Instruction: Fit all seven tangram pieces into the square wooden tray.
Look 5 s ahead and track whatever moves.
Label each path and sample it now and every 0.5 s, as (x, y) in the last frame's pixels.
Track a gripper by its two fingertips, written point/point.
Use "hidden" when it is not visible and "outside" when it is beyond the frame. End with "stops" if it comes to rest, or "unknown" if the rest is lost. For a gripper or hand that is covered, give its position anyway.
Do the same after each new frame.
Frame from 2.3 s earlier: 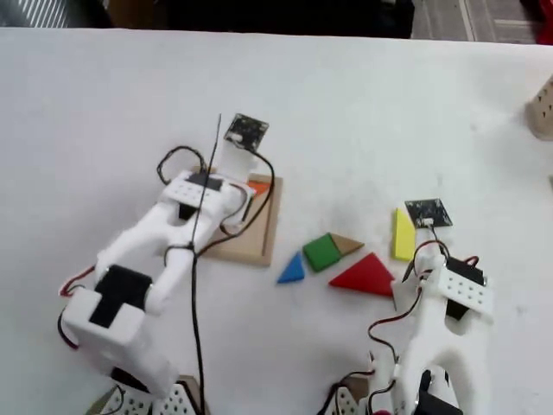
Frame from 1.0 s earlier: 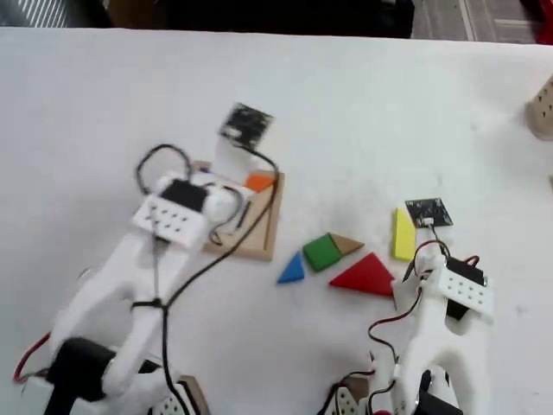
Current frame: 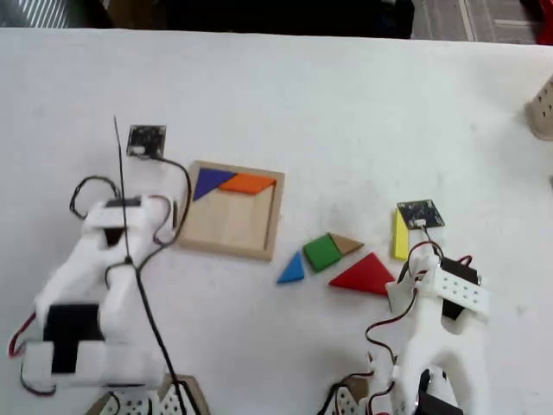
left gripper: (154, 215)/(162, 215) (169, 208)/(177, 208) (178, 209)/(186, 210) (179, 210)/(187, 211) (147, 224)/(154, 224) (126, 234)/(134, 234) stops
right gripper: (403, 295)/(413, 294) (403, 295)/(413, 294) (403, 295)/(413, 294) (403, 295)/(413, 294) (403, 295)/(413, 294) (403, 295)/(413, 294) (403, 295)/(413, 294) (403, 295)/(413, 294) (403, 294)/(414, 293) (361, 267)/(376, 260) (340, 258)/(356, 242)

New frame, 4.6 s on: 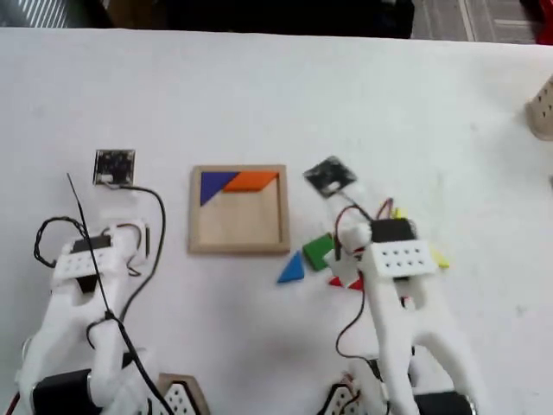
left gripper: (126, 234)/(134, 234) (126, 234)/(134, 234) (126, 234)/(134, 234) (126, 233)/(134, 233) (126, 233)/(134, 233) (126, 233)/(134, 233) (126, 233)/(134, 233) (127, 233)/(134, 233) (129, 234)/(137, 234) (146, 229)/(154, 230) (191, 219)/(198, 221)
right gripper: (345, 262)/(361, 252) (339, 257)/(355, 239) (341, 253)/(352, 237) (343, 244)/(351, 230) (333, 229)/(341, 215) (277, 221)/(287, 208) (233, 220)/(243, 206) (257, 219)/(270, 204) (358, 250)/(376, 244) (406, 296)/(424, 296) (404, 309)/(423, 309)

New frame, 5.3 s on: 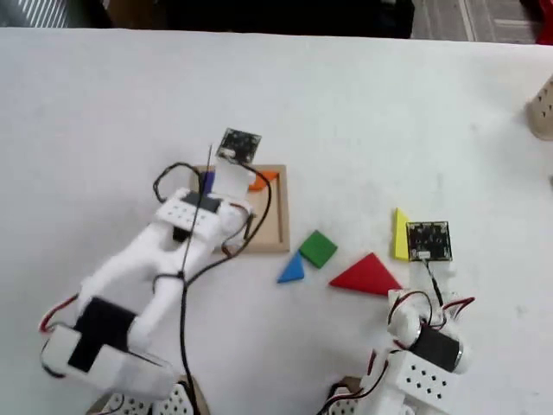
square wooden tray: (239, 209) (239, 209) (239, 209) (239, 209) (239, 209) (239, 209) (238, 208) (235, 205) (234, 205) (231, 201) (231, 197)
orange parallelogram: (251, 181) (251, 181) (251, 181) hidden (251, 181) hidden hidden (245, 176) (244, 176) (244, 173) (245, 169)
left gripper: (219, 214)/(226, 217) (227, 206)/(234, 209) (235, 197)/(242, 200) (252, 195)/(259, 198) (237, 191)/(243, 193) (240, 198)/(247, 200) (244, 204)/(251, 207) (231, 197)/(238, 199) (214, 196)/(221, 197) (199, 193)/(207, 193) (208, 186)/(216, 187)

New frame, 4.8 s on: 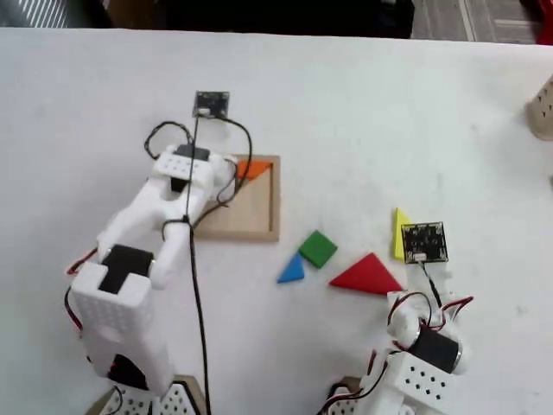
left gripper: (206, 186)/(213, 187) (213, 186)/(220, 187) (189, 197)/(196, 197) (165, 207)/(172, 208) (149, 212)/(157, 213) (132, 210)/(140, 210) (126, 210)/(134, 209) (125, 210)/(133, 209) (125, 210)/(133, 209) (120, 211)/(128, 210) (110, 214)/(118, 212)
right gripper: (403, 314)/(422, 314) (403, 314)/(422, 314) (407, 306)/(426, 305) (411, 297)/(430, 296) (397, 277)/(415, 271) (326, 261)/(347, 246) (307, 261)/(330, 240) (307, 259)/(328, 239) (310, 252)/(330, 233) (297, 237)/(318, 219) (226, 230)/(247, 212)

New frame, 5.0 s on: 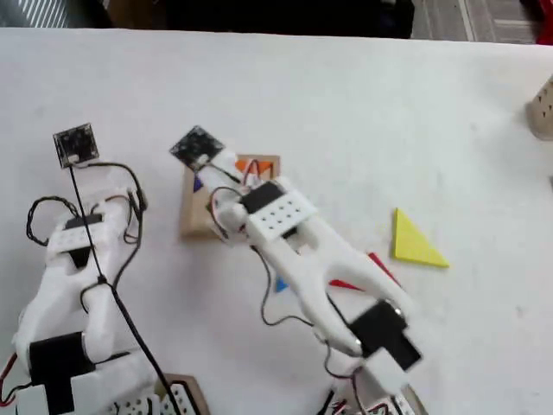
green square: hidden hidden (212, 203) (212, 203) (212, 203) (213, 200) (217, 194) (219, 192) hidden hidden (213, 188)
left gripper: (110, 214)/(118, 212) (110, 214)/(118, 212) (117, 212)/(124, 210) (138, 211)/(146, 210) (179, 220)/(187, 222) (193, 216)/(200, 217) (194, 204)/(201, 205) (196, 200)/(204, 201) (208, 210)/(216, 212) (206, 202)/(213, 203) (219, 203)/(226, 205)
right gripper: (226, 230)/(247, 212) (205, 214)/(224, 195) (258, 198)/(282, 180) (321, 230)/(347, 220) (342, 239)/(370, 233) stops

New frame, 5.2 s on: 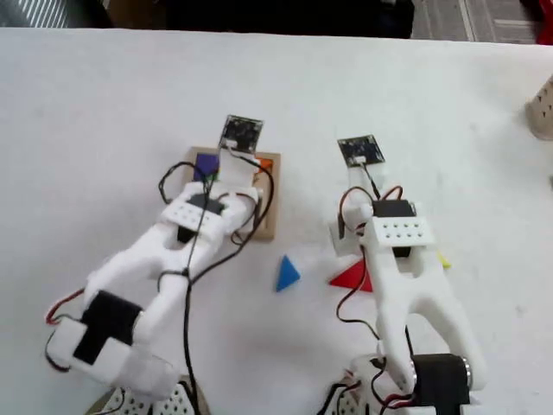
square wooden tray: (229, 193) (229, 193) (229, 193) (229, 193) (229, 193) (229, 193) (231, 195) (234, 200) (238, 205) (242, 210) (242, 210)
purple triangle: (208, 165) hidden hidden hidden (208, 165) (208, 165) (208, 169) (208, 175) hidden hidden (211, 188)
orange parallelogram: (245, 165) (245, 165) (245, 165) (245, 165) (245, 165) (245, 165) (245, 167) (245, 171) (246, 175) (247, 179) (247, 179)
small brown triangle: hidden hidden (235, 179) (235, 179) (235, 179) (235, 179) (236, 181) (236, 185) (238, 190) (241, 195) (241, 195)
green square: (213, 188) hidden hidden hidden (210, 188) (210, 188) (212, 191) (214, 197) (218, 204) (222, 211) (222, 211)
left gripper: (224, 204)/(232, 206) (214, 201)/(222, 203) (204, 198)/(211, 199) (186, 199)/(194, 199) (163, 201)/(171, 201) (167, 165)/(175, 164) (177, 156)/(185, 155) (185, 158)/(193, 158) (191, 168)/(199, 169) (196, 183)/(204, 185) (143, 227)/(150, 227)
right gripper: (344, 240)/(372, 234) (345, 240)/(373, 234) (347, 240)/(374, 234) (347, 241)/(375, 235) (347, 243)/(375, 237) (344, 244)/(371, 238) (344, 244)/(372, 237) (344, 243)/(372, 237) (344, 243)/(372, 237) (344, 243)/(372, 237) (334, 247)/(361, 239)

